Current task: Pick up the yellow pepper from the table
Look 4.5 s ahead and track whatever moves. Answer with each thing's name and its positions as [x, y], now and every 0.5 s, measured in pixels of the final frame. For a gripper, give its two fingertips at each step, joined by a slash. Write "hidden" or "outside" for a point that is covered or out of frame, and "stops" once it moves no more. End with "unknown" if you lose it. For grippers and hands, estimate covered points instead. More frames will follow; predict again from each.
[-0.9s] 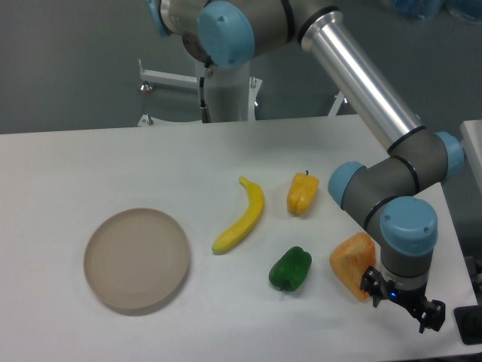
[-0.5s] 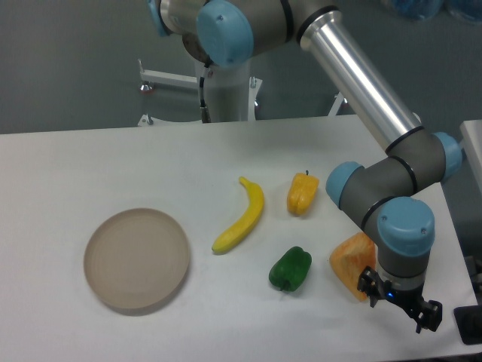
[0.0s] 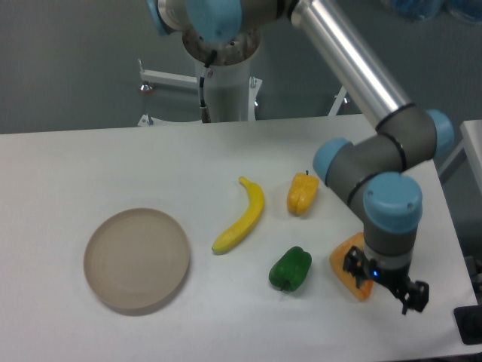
yellow bell pepper: [302, 194] [302, 194] [302, 194] [302, 194] [302, 194] [302, 194] [302, 194] [303, 197] [309, 206] [315, 214]
gripper: [405, 313]/[362, 289] [397, 220]/[356, 199] [374, 184]/[337, 166] [346, 185]/[309, 172] [332, 183]/[296, 169] [327, 189]/[292, 175] [322, 188]/[287, 174] [315, 189]/[297, 182] [328, 198]/[308, 190] [332, 209]/[312, 200]

